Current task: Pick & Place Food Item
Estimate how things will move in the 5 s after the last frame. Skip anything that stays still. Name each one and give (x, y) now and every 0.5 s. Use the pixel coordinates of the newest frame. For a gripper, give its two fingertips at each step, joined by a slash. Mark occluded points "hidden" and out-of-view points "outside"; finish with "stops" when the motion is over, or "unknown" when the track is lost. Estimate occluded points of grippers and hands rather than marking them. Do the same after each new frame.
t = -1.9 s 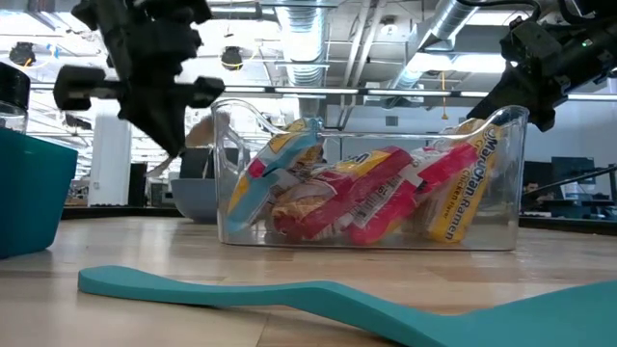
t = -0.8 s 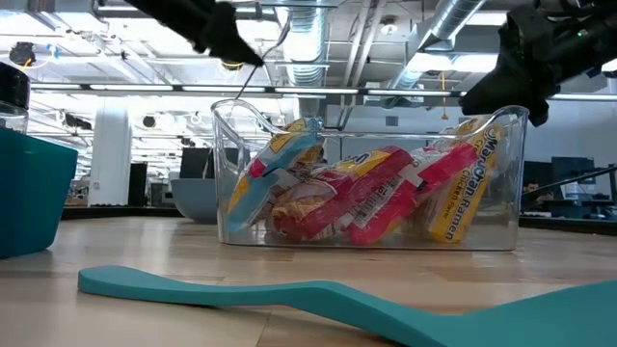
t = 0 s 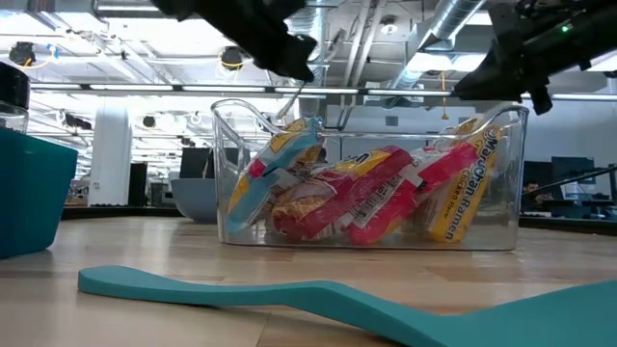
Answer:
metal spoon: (311, 73) (345, 93) (349, 98) (347, 98) (345, 97) (344, 97) (345, 98) (345, 100) (345, 100) (345, 100) (349, 105)
robot's left gripper: (311, 77)/(311, 78) (333, 99)/(333, 100) (337, 101)/(337, 102) (338, 93)/(338, 94) (335, 92)/(335, 93) (335, 92)/(335, 93) (336, 91)/(336, 93) (335, 94)/(335, 95) (335, 94)/(334, 96) (338, 87)/(333, 102) (335, 83)/(329, 101)
robot's right gripper: (455, 89)/(460, 95) (446, 69)/(450, 76) (427, 62)/(431, 70) (387, 68)/(392, 75) (374, 82)/(379, 88) (374, 82)/(379, 88) (362, 98)/(368, 104) (362, 98)/(367, 104) (365, 102)/(366, 102) (365, 101)/(365, 101) (372, 109)/(373, 109)

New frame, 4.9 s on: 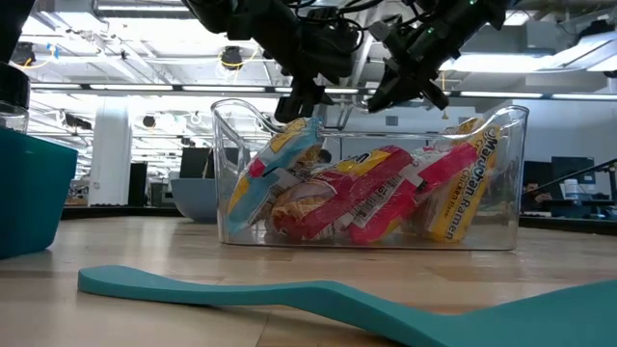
metal spoon: (348, 104) (352, 111) (378, 136) (390, 144) (397, 148) hidden hidden hidden hidden hidden hidden
robot's right gripper: (371, 108)/(372, 108) (377, 115)/(377, 115) (396, 137)/(396, 137) (397, 145)/(397, 145) (401, 154)/(402, 154) (418, 165)/(419, 165) (435, 184)/(435, 184) (444, 190)/(444, 191) (446, 193)/(446, 193) (437, 197)/(437, 197) (435, 201)/(435, 202)

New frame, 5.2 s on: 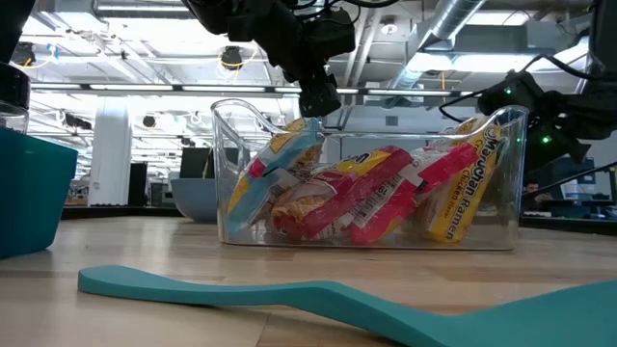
robot's left gripper: (329, 85)/(334, 100) (329, 85)/(334, 100) (329, 85)/(334, 100) (329, 85)/(334, 100) (329, 85)/(334, 100) (329, 85)/(334, 100) (329, 85)/(334, 100) (321, 80)/(326, 95) (275, 56)/(285, 63) (269, 52)/(279, 46) (283, 84)/(290, 77)
robot's right gripper: (435, 201)/(435, 201) (433, 201)/(435, 203) (434, 202)/(437, 205) (433, 200)/(437, 205) (433, 200)/(437, 204) (430, 194)/(434, 199) (426, 185)/(429, 189) (430, 163)/(433, 167) (427, 131)/(430, 136) (424, 125)/(426, 131) (424, 125)/(426, 129)

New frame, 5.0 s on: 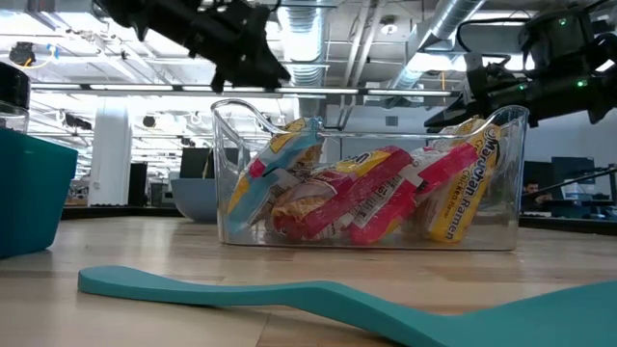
robot's left gripper: (283, 84)/(290, 77) (305, 124)/(311, 121) (314, 148)/(320, 145) (312, 176)/(318, 173) (306, 182)/(311, 179) (308, 180)/(314, 177) (313, 194)/(317, 191) (297, 204)/(302, 202) (300, 210)/(305, 208) (293, 220)/(298, 218) (294, 219)/(300, 217)

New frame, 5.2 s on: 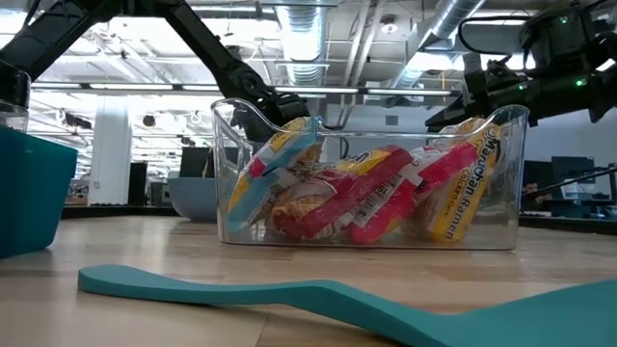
robot's left gripper: (293, 219)/(300, 217) (298, 218)/(304, 216) (301, 217)/(306, 216) (308, 213)/(313, 211) (307, 213)/(311, 212) (309, 215)/(311, 215) (307, 219)/(307, 219) (307, 211)/(307, 211) (318, 188)/(318, 188) (316, 192)/(317, 191) (287, 204)/(289, 204)

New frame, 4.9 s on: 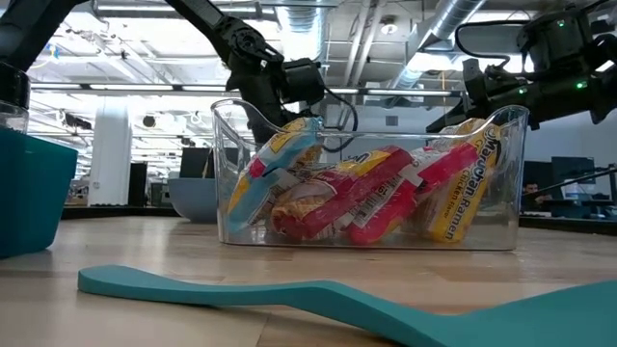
robot's left gripper: (291, 202)/(293, 202) (289, 204)/(292, 204) (292, 200)/(297, 202) (298, 199)/(304, 199) (282, 222)/(287, 223) (280, 222)/(284, 224) (298, 205)/(301, 206) (296, 206)/(298, 208) (293, 215)/(295, 216) (279, 221)/(282, 223) (271, 224)/(273, 226)
robot's right gripper: (426, 130)/(428, 134) (426, 131)/(428, 135) (427, 134)/(429, 138) (427, 133)/(429, 138) (428, 137)/(430, 142) (428, 139)/(430, 143) (429, 144)/(432, 149) stops

